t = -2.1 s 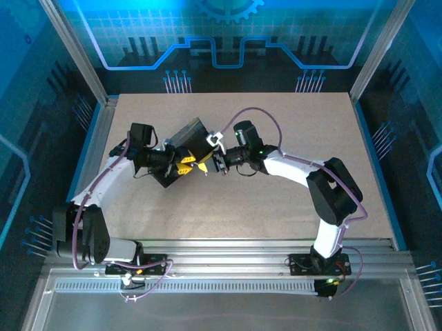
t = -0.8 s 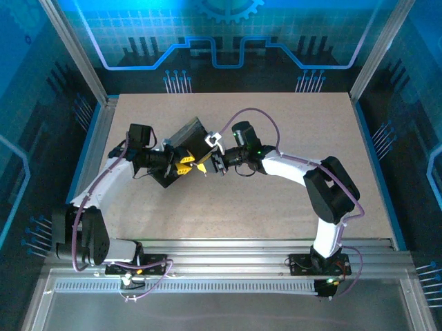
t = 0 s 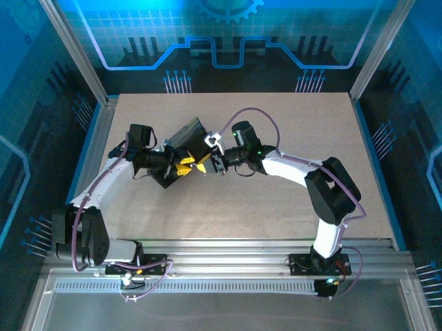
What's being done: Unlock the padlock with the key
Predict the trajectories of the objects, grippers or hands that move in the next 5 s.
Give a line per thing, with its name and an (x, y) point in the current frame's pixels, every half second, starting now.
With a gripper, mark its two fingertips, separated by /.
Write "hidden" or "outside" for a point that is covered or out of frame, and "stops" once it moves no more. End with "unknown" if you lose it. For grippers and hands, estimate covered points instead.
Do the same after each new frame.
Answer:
starry night tin box: (182, 152) (180, 154) (177, 153) (175, 153) (173, 153) (173, 153) (173, 153) (173, 153) (172, 153) stops
small black padlock: (187, 165) (185, 165) (184, 163) (182, 162) (180, 161) (180, 161) stops
small silver keys: (200, 168) (198, 167) (195, 166) (193, 164) (192, 163) (191, 164) (191, 164) (191, 164) (190, 164) (189, 164) (187, 167)
robot's left gripper: (191, 167)/(194, 161) (190, 169)/(192, 163) (188, 166)/(190, 160) (185, 164)/(187, 158) stops
robot's right gripper: (199, 166)/(199, 166) (195, 166)/(195, 166) (192, 163)/(192, 163) (195, 162)/(197, 161) (195, 164)/(197, 163) (191, 162)/(192, 161) (192, 162)/(194, 160) (192, 164)/(195, 163) (191, 164)/(191, 164) (188, 164)/(188, 164) (188, 167)/(191, 165)

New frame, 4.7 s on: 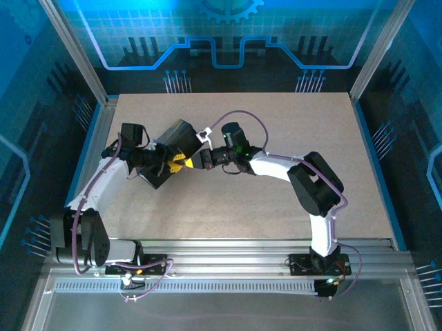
robot's right gripper: (187, 164)/(187, 164) (201, 171)/(205, 167) (195, 172)/(197, 166) (186, 170)/(188, 164) (185, 168)/(185, 164) (185, 164)/(185, 164) (185, 163)/(185, 163) (187, 161)/(187, 161) (194, 164)/(197, 161) (188, 169)/(191, 166) (186, 164)/(187, 163)

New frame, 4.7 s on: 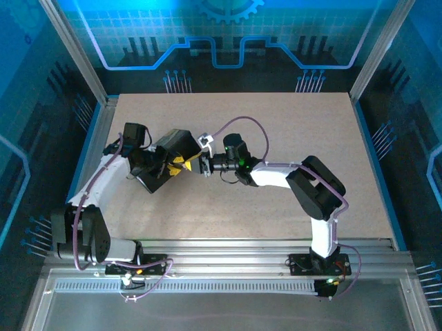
robot's right gripper: (186, 164)/(187, 163) (187, 167)/(189, 166) (186, 167)/(187, 167) (189, 168)/(191, 165) (197, 164)/(200, 156) (189, 164)/(190, 157) (188, 170)/(190, 163) (186, 169)/(187, 164) (185, 168)/(186, 164) (182, 168)/(182, 163) (182, 169)/(182, 162)

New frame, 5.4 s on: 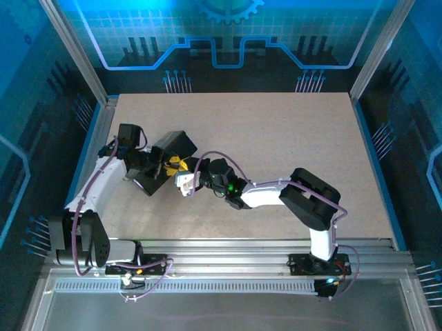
starry night tin box: (164, 161) (164, 161) (162, 163) (157, 164) (156, 166) (153, 165) (153, 165) (155, 165) (157, 165) (161, 166) (162, 166)
small black padlock: (173, 165) (174, 165) (178, 165) (185, 165) (187, 171) (185, 175) (184, 175) (184, 175) (186, 173) (190, 175) (191, 175)
small silver keys: (184, 168) (184, 167) (188, 168) (193, 169) (195, 176) (191, 181) (190, 184) (189, 185) (192, 184) (197, 184) (197, 184)
robot's left gripper: (177, 169)/(179, 162) (177, 168)/(179, 162) (180, 166)/(181, 165) (181, 167)/(181, 167) (156, 165)/(158, 162) (129, 165)/(140, 157) (127, 165)/(139, 157) (129, 165)/(140, 158) (131, 168)/(142, 162) (136, 171)/(147, 164) (137, 171)/(148, 165)
robot's right gripper: (181, 167)/(181, 162) (181, 165)/(181, 164) (188, 162)/(188, 162) (191, 167)/(191, 167) (193, 171)/(193, 171) (194, 177)/(197, 175) (190, 172)/(197, 167) (186, 178)/(194, 172) (185, 175)/(191, 173) (190, 175)/(196, 173) (193, 174)/(200, 172)

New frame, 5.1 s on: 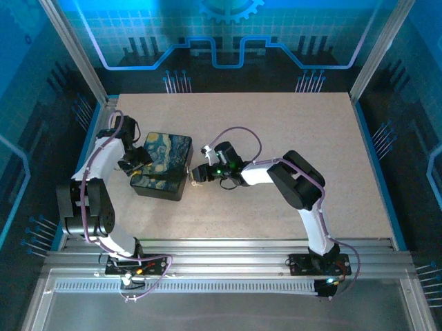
starry night tin box: (162, 166) (162, 166) (162, 166) (162, 166) (164, 167) (167, 167) (167, 164) (167, 162) (170, 162) (172, 160) (174, 158)
small black padlock: (191, 175) (189, 174) (187, 174) (192, 174) (194, 176) (197, 173) (197, 163) (195, 155) (199, 157) (200, 154) (202, 149)
small silver keys: (197, 184) (195, 184) (191, 184) (195, 186) (196, 188) (197, 185) (198, 174) (198, 166) (203, 169) (203, 165) (203, 160)
robot's left gripper: (137, 171)/(148, 165) (137, 171)/(148, 165) (137, 172)/(148, 166) (138, 172)/(149, 166) (139, 173)/(148, 167) (143, 177)/(153, 171) (146, 177)/(156, 171) (147, 176)/(157, 170) (141, 170)/(154, 163) (142, 163)/(156, 157) (145, 159)/(157, 155)
robot's right gripper: (192, 175)/(199, 172) (190, 176)/(198, 172) (188, 176)/(198, 172) (191, 177)/(193, 176) (193, 179)/(195, 178) (196, 176)/(198, 176) (197, 162)/(198, 162) (198, 159)/(199, 160) (200, 161)/(202, 161) (201, 157)/(202, 157) (198, 148)/(200, 148)

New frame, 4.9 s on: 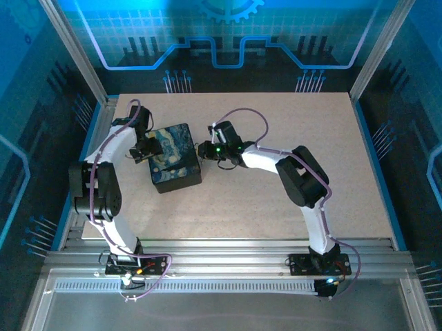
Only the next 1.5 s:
starry night tin box: (174, 158) (174, 158) (182, 157) (189, 156)
small black padlock: (200, 150) (207, 145) (244, 156) (252, 158)
small silver keys: (202, 161) (207, 156) (242, 164) (247, 166)
robot's left gripper: (145, 160)/(157, 155) (145, 159)/(158, 155) (154, 158)/(166, 153) (149, 149)/(171, 143)
robot's right gripper: (199, 151)/(201, 151) (205, 146)/(207, 147) (242, 153)/(252, 155) (267, 146)/(290, 148)

